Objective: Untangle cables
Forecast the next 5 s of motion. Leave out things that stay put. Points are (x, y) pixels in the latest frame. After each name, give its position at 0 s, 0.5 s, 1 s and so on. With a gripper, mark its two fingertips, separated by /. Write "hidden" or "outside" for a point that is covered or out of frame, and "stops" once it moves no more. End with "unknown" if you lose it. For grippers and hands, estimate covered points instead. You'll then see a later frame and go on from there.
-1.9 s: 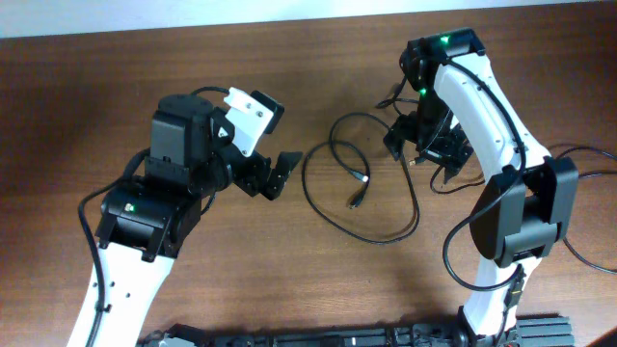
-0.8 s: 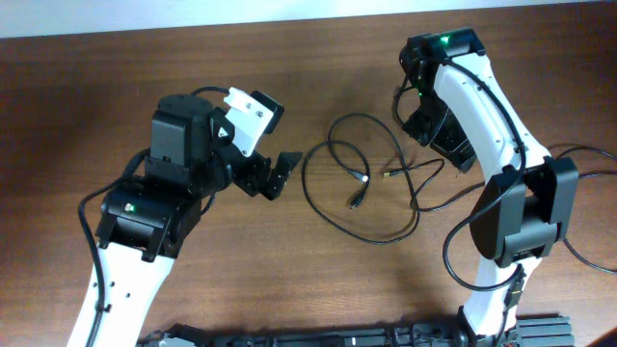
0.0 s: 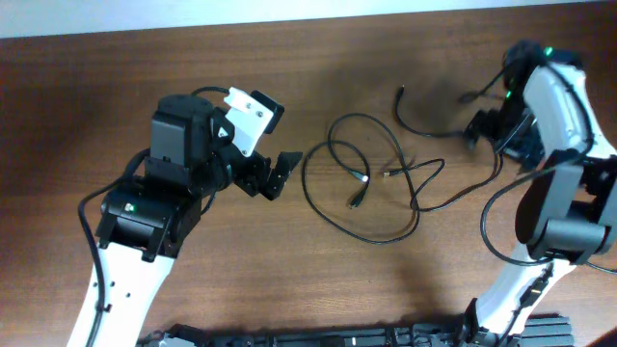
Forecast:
thin black cable: (444, 162) (444, 162) (447, 142) (450, 122) (458, 105) (475, 92) (485, 85) (485, 85) (519, 87) (553, 90) (581, 99)
robot's right gripper: (471, 153)/(514, 174) (454, 166)/(491, 190) (469, 169)/(479, 176) (475, 166)/(475, 166) (536, 14)/(536, 14) outside/(602, 8) (522, 61)/(552, 87) (500, 90)/(528, 112) (501, 112)/(502, 112) (541, 84)/(541, 84) outside

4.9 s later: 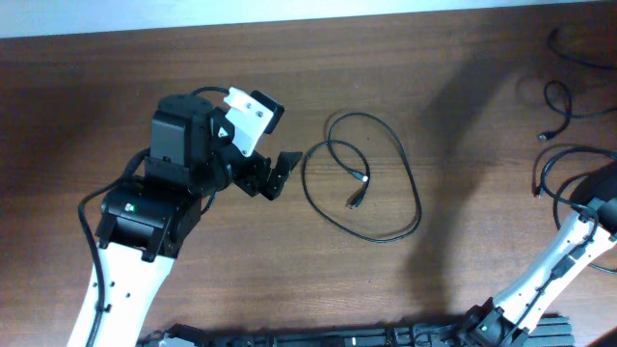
thin black cable: (580, 92) (581, 128) stops
black cable with silver plug: (361, 177) (361, 177) (361, 177) (361, 177) (361, 177) (361, 177) (361, 177) (360, 177) (358, 177) (345, 172) (442, 108)
robot's right gripper: outside outside (548, 104)/(584, 134) (419, 102)/(461, 104) (394, 153)/(435, 148) (408, 173)/(456, 168) (396, 214)/(440, 225) (392, 225)/(429, 238) (384, 231)/(404, 239) (392, 213)/(393, 214) (499, 51)/(500, 51)

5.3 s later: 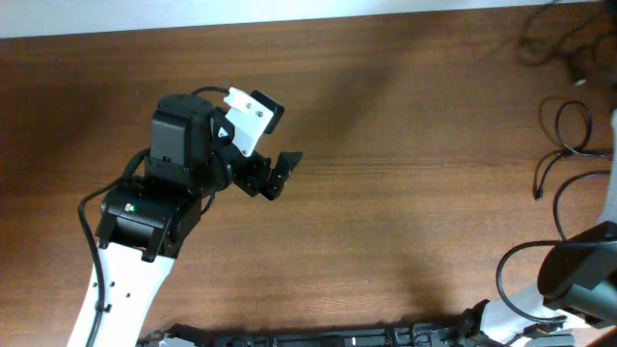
black cable with silver plug: (571, 40) (570, 62) (573, 69) (574, 72) stops
robot's left gripper: (256, 122)/(301, 156) (256, 122)/(301, 156) (256, 122)/(301, 156) (256, 122)/(301, 156) (256, 122)/(301, 156) (256, 122)/(301, 156) (256, 122)/(301, 156) (256, 123)/(301, 156) (239, 159)/(286, 192) (220, 173)/(271, 206) (190, 178)/(247, 203)
robot's right gripper: outside (607, 33)/(607, 33) (607, 44)/outside (560, 81)/(594, 119) (435, 108)/(482, 122) (388, 121)/(437, 126) stops

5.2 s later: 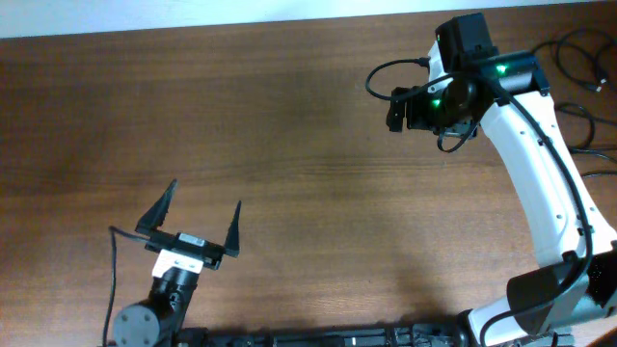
robot's left gripper: (178, 179)/(238, 200) (170, 189)/(228, 201) (156, 204)/(211, 204) stops
robot's right gripper: (388, 121)/(437, 126) (388, 121)/(437, 126) (388, 121)/(437, 126) (388, 121)/(437, 126) (388, 121)/(437, 126) (388, 109)/(437, 113) (370, 130)/(415, 127) (390, 146)/(434, 138) (410, 176)/(454, 168) (416, 193)/(460, 187) (420, 194)/(470, 183)

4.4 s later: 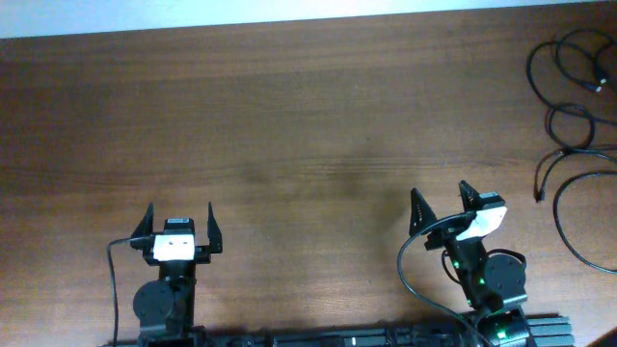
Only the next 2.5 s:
robot's right gripper: (415, 190)/(459, 183) (421, 193)/(469, 184) stops

